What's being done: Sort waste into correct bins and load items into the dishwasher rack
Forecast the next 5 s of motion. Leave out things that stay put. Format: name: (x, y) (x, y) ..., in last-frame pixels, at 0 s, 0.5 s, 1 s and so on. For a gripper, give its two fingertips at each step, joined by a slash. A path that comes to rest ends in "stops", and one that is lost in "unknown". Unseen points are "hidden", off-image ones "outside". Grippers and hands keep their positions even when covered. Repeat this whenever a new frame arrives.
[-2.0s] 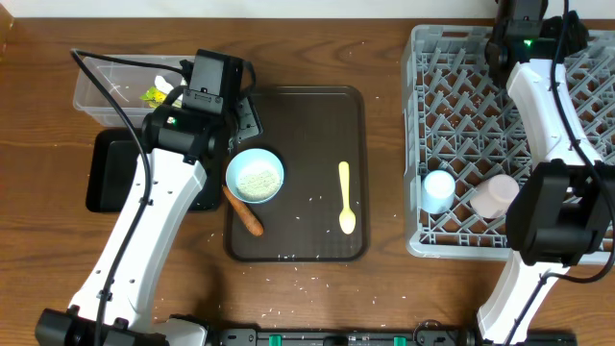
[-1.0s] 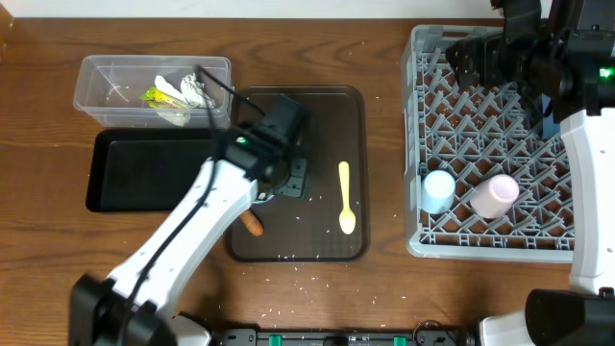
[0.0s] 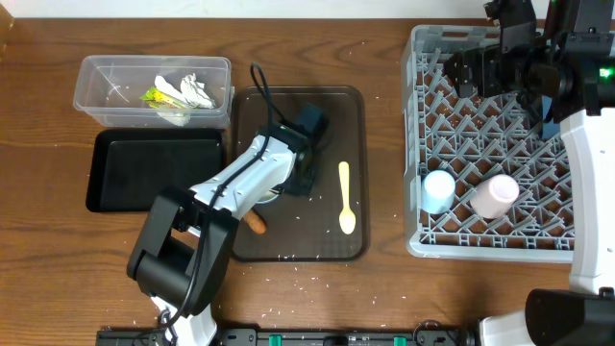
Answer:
light blue bowl: (260, 176) (244, 170) (198, 162) (164, 159) (160, 149) (155, 141) (159, 145) (162, 147) (195, 147) (276, 155) (279, 161)
orange carrot: (246, 210) (248, 208) (253, 204) (258, 199) stops
robot's left gripper: (285, 183)/(289, 184) (280, 176)/(281, 176) (214, 149)/(215, 148) (170, 141)/(170, 141) (154, 134)/(154, 133) (143, 127)/(142, 126) (146, 131)/(146, 130) (146, 130)/(145, 129) (191, 130)/(191, 129) (298, 152)/(299, 152) (299, 165)/(310, 167)
robot's right gripper: (445, 67)/(493, 56) (446, 67)/(494, 56) (448, 70)/(496, 60) (448, 72)/(496, 61) (448, 75)/(495, 65) (448, 75)/(496, 65) (448, 75)/(496, 65) (447, 75)/(496, 65) (447, 75)/(496, 65) (447, 71)/(494, 63) (418, 76)/(461, 68)

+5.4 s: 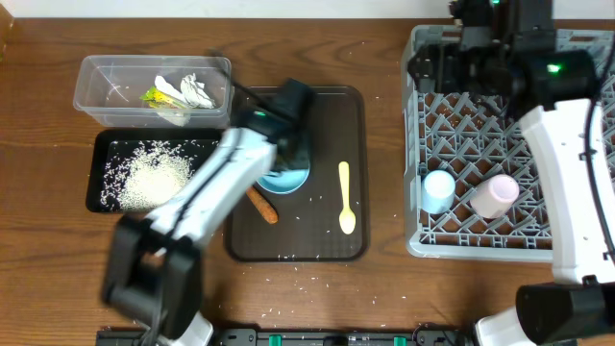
light blue bowl: (282, 166) (282, 166) (283, 166) (321, 132) (417, 51) (470, 29) (473, 49) (468, 52) (467, 49) (472, 46) (459, 51)
robot's left gripper: (271, 158)/(296, 156) (170, 146)/(196, 128) stops
robot's right gripper: (404, 67)/(445, 66) (310, 127)/(338, 124) (300, 162)/(310, 160) (331, 149)/(331, 149) (492, 32)/(492, 32) (486, 22)/(486, 22) (485, 31)/(485, 31) (480, 35)/(480, 35) (479, 33)/(479, 33) (486, 31)/(486, 31) (467, 54)/(477, 43)

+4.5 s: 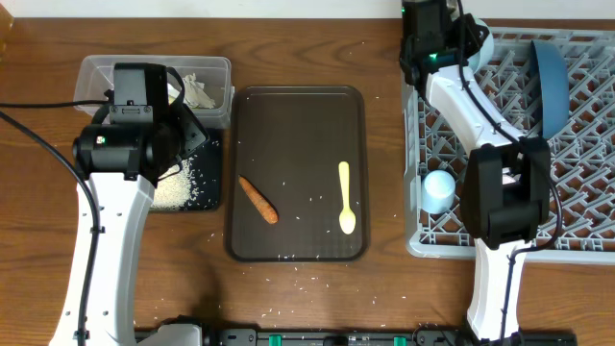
light blue bowl: (472, 46) (458, 51) (442, 73) hidden hidden (435, 90) stops
yellow plastic spoon: (346, 198) (346, 198) (346, 198) (346, 198) (346, 198) (346, 198) (346, 198) (346, 194) (381, 164) (456, 101) (477, 116)
robot's left gripper: (168, 148)/(195, 129) (168, 149)/(195, 130) (168, 149)/(195, 131) (167, 150)/(196, 133) (167, 155)/(197, 139) (169, 163)/(198, 147) (169, 163)/(198, 148) (169, 163)/(198, 148) (167, 163)/(201, 146) stops
robot's right gripper: (487, 32)/(487, 32) (463, 55)/(476, 43) (438, 60)/(461, 34) (394, 69)/(434, 36) (341, 137)/(368, 130) (334, 222)/(355, 218) (340, 223)/(357, 219) (350, 217)/(350, 217) (359, 178)/(359, 178) (453, 122)/(453, 122) (473, 122)/(492, 125)

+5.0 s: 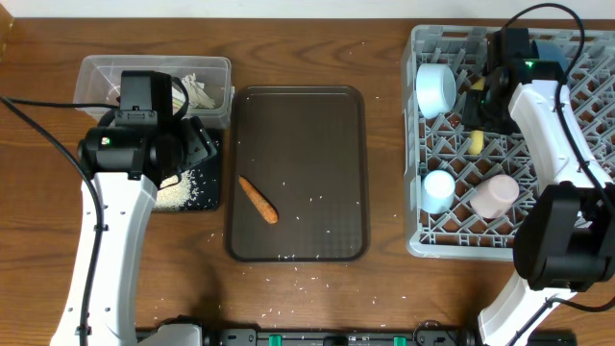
yellow plastic spoon: (477, 116) (464, 122) stops
orange carrot: (258, 199) (258, 199) (258, 199) (259, 199) (260, 199) (221, 182) (156, 152) (163, 175) stops
robot's left gripper: (165, 163)/(203, 144) (173, 168)/(206, 150) (235, 206)/(265, 191) (246, 210)/(271, 198) (257, 200)/(265, 197) (242, 165)/(249, 161) (149, 156)/(154, 149) (153, 180)/(162, 166) (136, 181)/(154, 156) (102, 168)/(128, 124) (99, 170)/(127, 123)
robot's right gripper: (473, 122)/(492, 125) (448, 115)/(472, 118) (419, 115)/(457, 116) (420, 116)/(457, 117) (420, 118)/(457, 119) (420, 118)/(457, 119) (421, 120)/(457, 121) (421, 122)/(456, 123) (424, 112)/(462, 112) (459, 78)/(527, 75) (509, 91)/(591, 95)

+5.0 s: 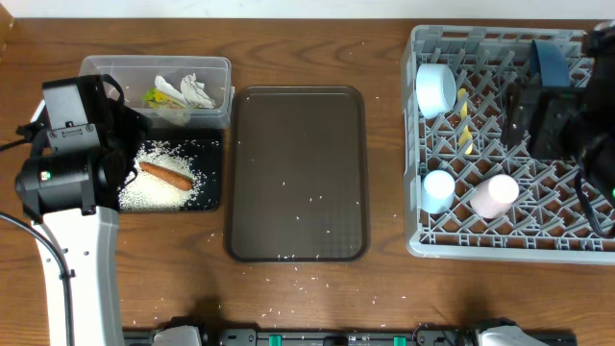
robot's left gripper: (99, 170)/(127, 123) (99, 170)/(128, 122) (99, 171)/(128, 123) (99, 171)/(128, 123) (99, 171)/(128, 123) (99, 171)/(128, 123) (98, 173)/(127, 124) (125, 172)/(172, 151) (155, 195)/(201, 185) (163, 202)/(208, 193) (163, 202)/(208, 193)
robot's right gripper: (509, 91)/(591, 95) (515, 97)/(599, 101) (493, 81)/(565, 82) (454, 184)/(507, 184) (448, 196)/(499, 196) stops

